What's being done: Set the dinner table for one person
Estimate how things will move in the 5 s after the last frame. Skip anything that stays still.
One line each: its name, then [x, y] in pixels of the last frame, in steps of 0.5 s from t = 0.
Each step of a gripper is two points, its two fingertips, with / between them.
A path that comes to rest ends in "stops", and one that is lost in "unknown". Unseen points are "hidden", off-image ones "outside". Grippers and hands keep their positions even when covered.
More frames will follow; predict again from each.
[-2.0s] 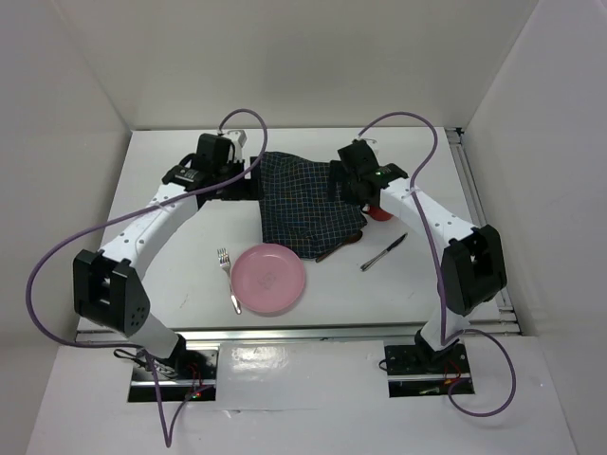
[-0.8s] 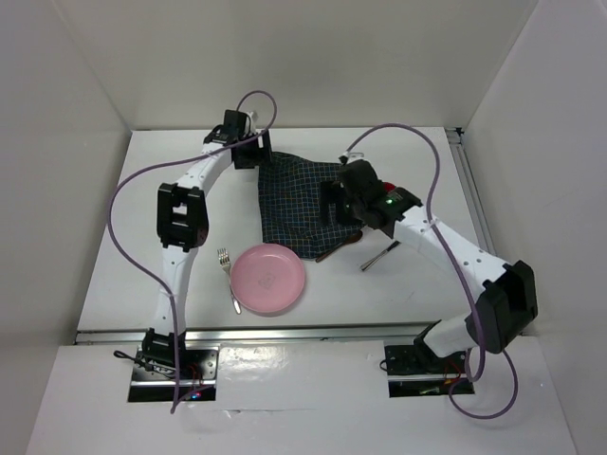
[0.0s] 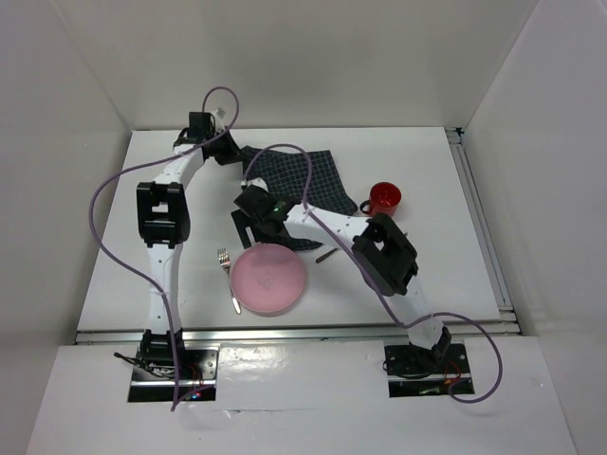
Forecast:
dark checked cloth placemat: [299, 195] [288, 185] [270, 170] [275, 196] [272, 197] [267, 192] [256, 173] [264, 161] [274, 159] [274, 138] [289, 192]
robot's left gripper: [247, 158]/[247, 158] [237, 148]/[237, 148] [222, 159]/[222, 159] [221, 199]/[221, 199] [216, 201]/[216, 201] [213, 202]/[213, 202] [201, 162]/[201, 162] [196, 149]/[196, 149] [196, 129]/[196, 129] [207, 128]/[207, 128] [197, 217]/[213, 200]
robot's right gripper: [249, 241]/[275, 231] [286, 215]/[286, 215] [300, 183]/[319, 177] [304, 220]/[322, 220] [308, 243]/[324, 250] [307, 238]/[317, 245] [315, 149]/[315, 149] [322, 139]/[322, 139] [329, 116]/[329, 116] [331, 110]/[331, 110] [325, 191]/[346, 196]

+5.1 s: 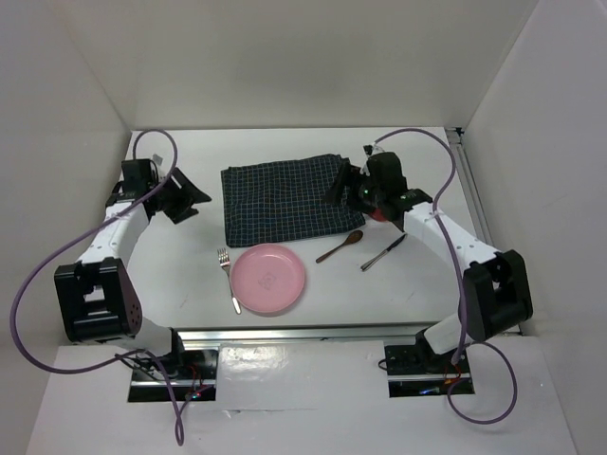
dark checked cloth placemat: [291, 201] [291, 201] [285, 201] [276, 201] [275, 201] [280, 203] [289, 206] stops
pink plate: [268, 278] [268, 278] [268, 278] [268, 278] [268, 278] [268, 278] [268, 278] [268, 278] [268, 272] [266, 251] [282, 191]
robot's left gripper: [197, 210]/[209, 198] [245, 194]/[245, 194] [241, 211]/[241, 211] [224, 205]/[224, 205] [222, 208]/[222, 208] [226, 221]/[226, 221] [236, 229]/[236, 229] [224, 204]/[231, 202] [217, 211]/[224, 209] [212, 213]/[220, 210] [206, 229]/[213, 226]
robot's right gripper: [326, 196]/[347, 202] [332, 177]/[332, 177] [334, 210]/[334, 210] [317, 220]/[317, 220] [329, 229]/[329, 229] [337, 237]/[337, 237] [348, 239]/[348, 239] [299, 236]/[321, 238] [291, 280]/[303, 280] [303, 259]/[303, 259] [315, 195]/[315, 195]

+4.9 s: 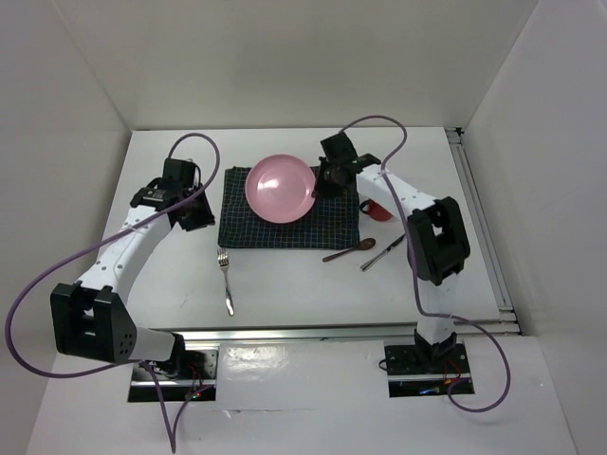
pink plate: [281, 189] [287, 197] stops
silver fork: [226, 281] [226, 281] [227, 280] [229, 273] [231, 235] [243, 215] stops
red mug: [382, 201] [382, 201] [382, 201] [382, 201] [382, 201] [382, 201] [382, 201] [382, 201] [382, 197] [372, 174] [347, 167]
robot's left gripper: [206, 225]/[213, 222] [207, 249]/[223, 243] [220, 279]/[229, 274] [227, 274]/[227, 274] [235, 214]/[235, 214] [245, 210]/[245, 210] [246, 209]/[246, 209] [235, 204]/[253, 202] [223, 204]/[243, 202] [223, 200]/[243, 196] [226, 211]/[244, 208]
robot's right gripper: [314, 196]/[314, 196] [313, 208]/[328, 213] [316, 186]/[337, 194] [322, 186]/[344, 194] [356, 181]/[379, 190] [391, 189]/[415, 200] [392, 198]/[416, 209] [385, 204]/[406, 217] [391, 203]/[396, 206] [385, 173]/[385, 173] [356, 166]/[357, 166]

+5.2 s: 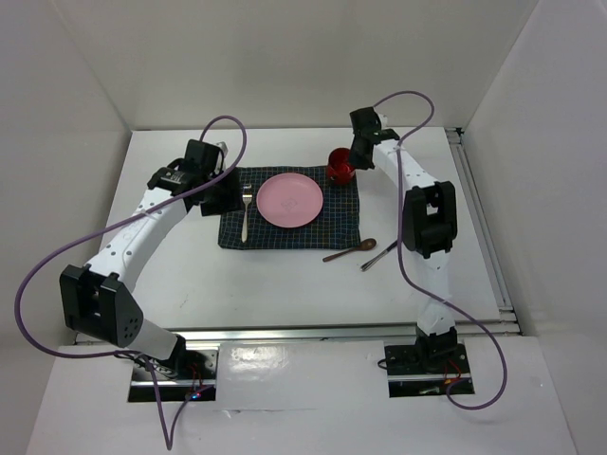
brown wooden spoon: [350, 249] [350, 249] [350, 249] [350, 249] [350, 250] [354, 252] [362, 250] [339, 218] [335, 212] stops
robot's right gripper: [356, 166]/[356, 166] [341, 153]/[362, 159] [369, 170]/[388, 177] [341, 246]/[358, 252] [332, 252]/[347, 258] [344, 255]/[350, 258] [365, 259]/[365, 259] [337, 224]/[337, 224] [334, 217]/[334, 217] [329, 215]/[338, 216] [372, 227]/[389, 234]

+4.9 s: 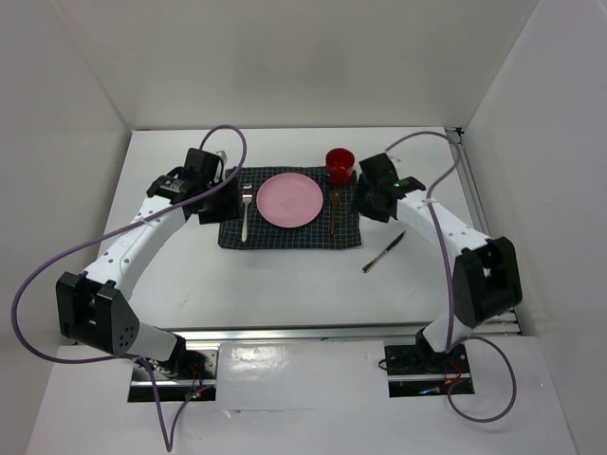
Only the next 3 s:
metal table knife: [384, 252] [384, 252] [383, 248] [381, 238] [356, 214] [346, 212] [346, 212]
robot's right gripper: [355, 212]/[372, 217] [375, 256]/[388, 262] [380, 256]/[381, 257] [381, 242]/[382, 242] [354, 217]/[355, 218] [340, 217]/[350, 218] [374, 186]/[401, 198]

